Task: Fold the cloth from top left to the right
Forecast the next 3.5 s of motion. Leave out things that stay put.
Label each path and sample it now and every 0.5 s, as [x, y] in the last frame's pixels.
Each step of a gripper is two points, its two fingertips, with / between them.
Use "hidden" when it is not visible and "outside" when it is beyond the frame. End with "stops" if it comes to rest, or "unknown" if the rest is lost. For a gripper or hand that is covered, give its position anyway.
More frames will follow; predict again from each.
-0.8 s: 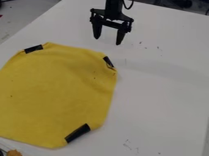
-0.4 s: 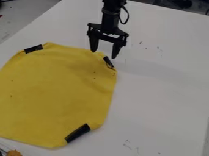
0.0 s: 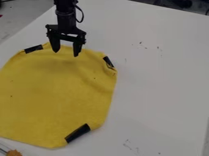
yellow cloth with taped corners: [53, 94] [53, 94] [53, 94] [55, 95] [57, 95] [59, 98] [61, 103] [64, 104]
black robot gripper: [56, 52]/[75, 56] [34, 45]/[51, 49] [28, 48]/[44, 52] [39, 47]/[50, 50] [49, 45]/[55, 47] [62, 52]/[65, 53] [85, 80]/[88, 81] [98, 83]/[114, 84]

